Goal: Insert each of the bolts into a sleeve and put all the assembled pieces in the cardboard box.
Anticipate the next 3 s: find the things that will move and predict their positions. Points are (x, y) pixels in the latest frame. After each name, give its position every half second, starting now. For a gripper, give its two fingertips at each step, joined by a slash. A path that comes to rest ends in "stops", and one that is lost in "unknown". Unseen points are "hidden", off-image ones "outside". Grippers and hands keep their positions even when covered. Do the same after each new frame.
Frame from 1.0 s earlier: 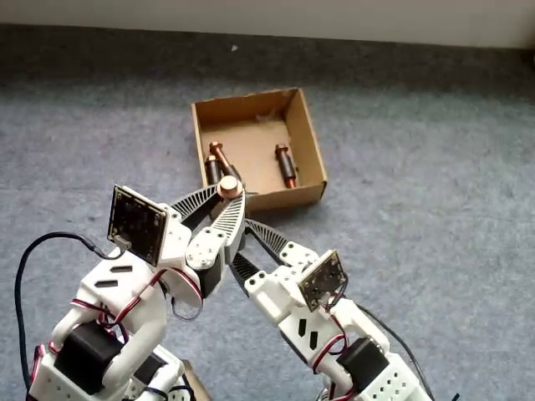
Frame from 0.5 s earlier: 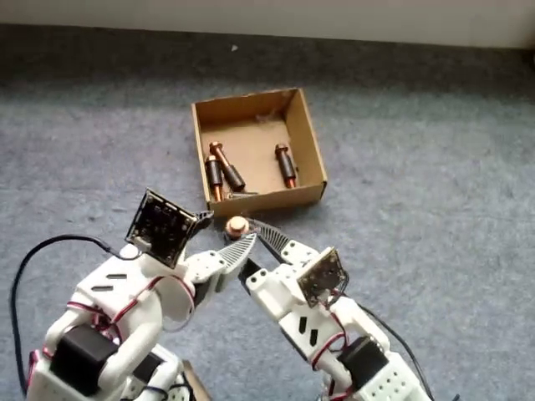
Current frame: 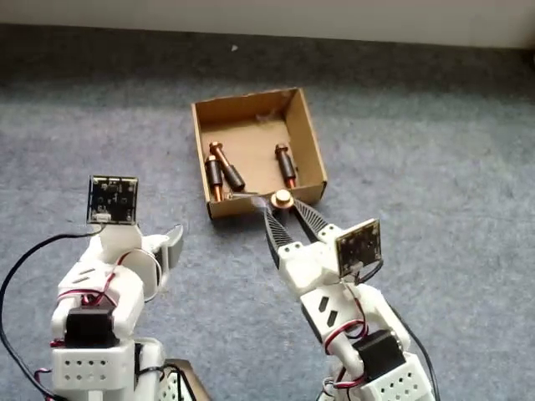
copper bolt: (282, 212) (256, 160) (260, 157) (264, 155) stops
black sleeve: (282, 215) (256, 162) (260, 162) (265, 162) stops
left gripper: (134, 227)/(181, 226) (130, 254)/(167, 251) (132, 256)/(160, 254) (134, 258)/(153, 256) (136, 259)/(148, 257) (160, 273)/(170, 273) (176, 283)/(186, 285)
right gripper: (265, 207)/(292, 200) (242, 155)/(266, 150) (263, 178)/(281, 174) (284, 200)/(296, 198) (308, 222)/(315, 221) (332, 246)/(338, 245) (338, 274)/(344, 272)

